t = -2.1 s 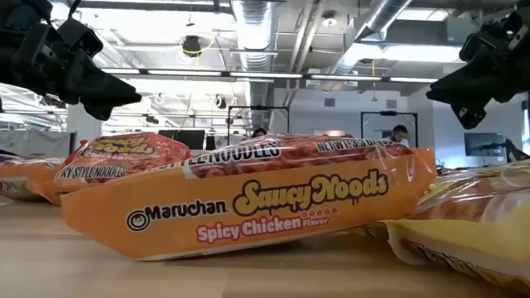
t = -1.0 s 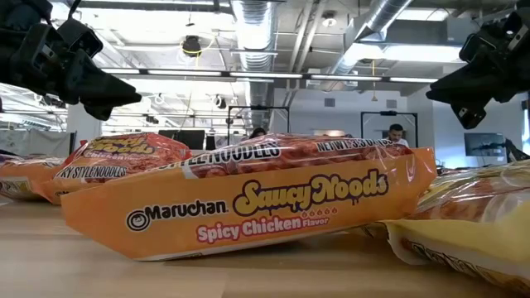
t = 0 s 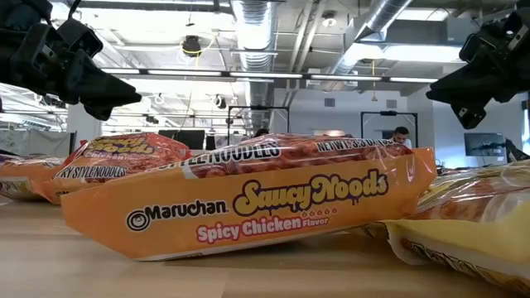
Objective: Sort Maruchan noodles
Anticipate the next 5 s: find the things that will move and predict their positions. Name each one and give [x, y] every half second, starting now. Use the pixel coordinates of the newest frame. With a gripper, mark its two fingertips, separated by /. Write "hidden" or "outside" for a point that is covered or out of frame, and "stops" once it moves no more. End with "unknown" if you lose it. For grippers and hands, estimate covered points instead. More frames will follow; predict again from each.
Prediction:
robot's left gripper: [138, 96]/[133, 90] [138, 96]/[133, 90] [139, 99]/[137, 89] [142, 102]/[141, 89] [148, 87]/[149, 66] [146, 48]/[144, 26] [151, 33]/[151, 12] [164, 46]/[167, 26] [164, 85]/[168, 62] [158, 117]/[162, 97] [142, 147]/[145, 131]
robot's right gripper: [432, 89]/[427, 98] [432, 89]/[427, 98] [432, 89]/[427, 98] [432, 89]/[427, 98] [432, 89]/[427, 97] [432, 89]/[427, 97] [429, 74]/[424, 83] [428, 68]/[423, 77] stops

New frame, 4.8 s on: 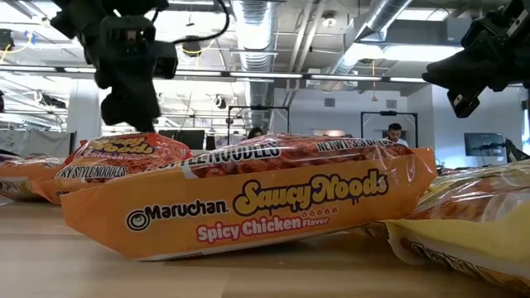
red and orange spicy chicken noodle packet: [118, 170] [116, 171] [114, 172] [124, 164] [160, 137] [189, 107] [187, 110] [186, 139] [184, 168] stops
robot's left gripper: [153, 135]/[156, 117] [134, 160]/[137, 146] [130, 163]/[132, 158] [138, 149]/[138, 149] [173, 110]/[173, 110] [195, 77]/[195, 77] [193, 78]/[193, 78] [197, 87]/[197, 87] [192, 91]/[192, 91] [188, 62]/[195, 55] [197, 70]/[202, 64]
robot's right gripper: [428, 67]/[423, 77] [428, 68]/[423, 78] [429, 69]/[423, 78] [429, 69]/[423, 78] [428, 69]/[423, 79] [428, 69]/[423, 78] [428, 69]/[423, 78] [428, 68]/[423, 77] [427, 47]/[421, 58] [423, 30]/[418, 41] outside/[429, 2]

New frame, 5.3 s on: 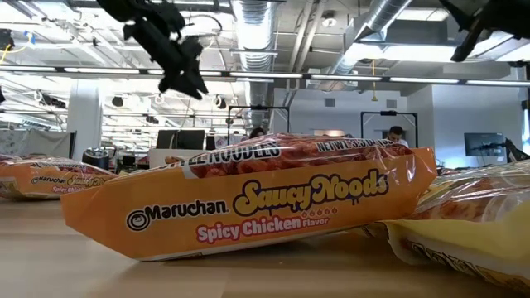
robot's left gripper: [202, 99]/[208, 94] [200, 127]/[205, 122] [190, 150]/[195, 146] [189, 156]/[193, 153] [186, 166]/[189, 164] [184, 173]/[185, 172] [184, 168]/[184, 168] [189, 152]/[189, 152] [199, 146]/[199, 146] [202, 130]/[202, 130] [209, 83]/[209, 83]
robot's right gripper: outside outside outside/[431, 1] outside/[429, 3] stops

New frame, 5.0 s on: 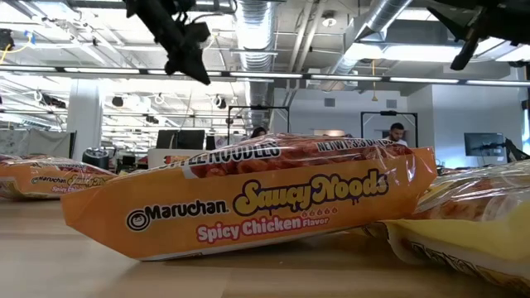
dark brown and orange noodle packet: hidden hidden hidden hidden hidden hidden hidden hidden [344, 116] [353, 124] [353, 152]
robot's left gripper: [209, 83]/[209, 83] [217, 60]/[217, 60] [226, 38]/[226, 38] [229, 18]/[229, 18] [232, 18]/[232, 18] [232, 33]/[232, 33] [233, 34]/[233, 34] [232, 35]/[232, 35] [232, 33]/[232, 33] [232, 33]/[232, 33] [234, 39]/[234, 39]
robot's right gripper: outside/[429, 5] outside [388, 3]/[387, 27] [367, 53]/[368, 71] [348, 96]/[349, 108] [349, 148]/[349, 156] [358, 177]/[358, 183] [356, 155]/[356, 155] [345, 94]/[345, 94] [352, 112]/[352, 112] [352, 142]/[351, 141]

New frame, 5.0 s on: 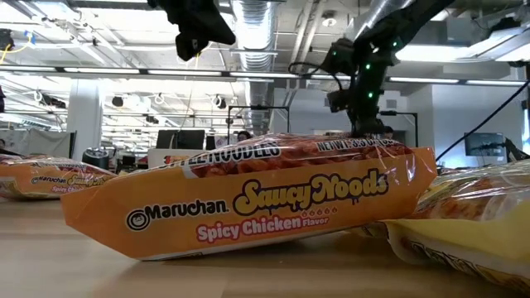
red and orange spicy chicken noodle packet: [252, 197] [252, 197] [252, 197] [252, 197] [252, 197] [252, 197] [252, 197] [252, 197] [252, 197] [250, 191] [249, 184]
robot's left gripper: [234, 39]/[234, 39] [234, 42]/[234, 42] [230, 46]/[230, 46] [230, 46]/[230, 46] [233, 50]/[235, 37] [240, 32]/[243, 8] [258, 48]/[258, 17] [258, 84]/[258, 50] [243, 91]/[238, 56] [230, 138]/[223, 105] [233, 178]/[227, 145]
robot's right gripper: [352, 142]/[351, 141] [348, 152]/[346, 148] [352, 142]/[350, 134] [352, 113]/[352, 104] [355, 79]/[356, 70] [358, 46]/[362, 37] [348, 19]/[354, 13] outside outside stops

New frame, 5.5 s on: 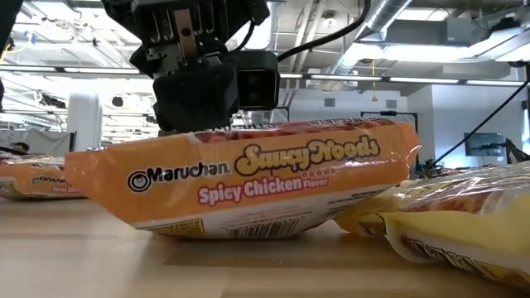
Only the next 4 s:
red and orange spicy chicken noodle packet: [247, 176] [251, 163] [256, 150] [251, 135] [231, 119] [212, 103] [197, 122] [185, 140] [186, 155]
robot's left gripper: [228, 196]/[225, 176] [223, 175]/[223, 174] [244, 116]/[244, 116] [231, 102]/[231, 102] [224, 83]/[224, 83] [209, 80]/[209, 80] [190, 97]/[190, 97] [187, 125]/[187, 125] [189, 145]/[189, 145]
robot's right gripper: outside outside [349, 4]/[357, 7] [349, 16]/[358, 17] [349, 21]/[358, 22] stops

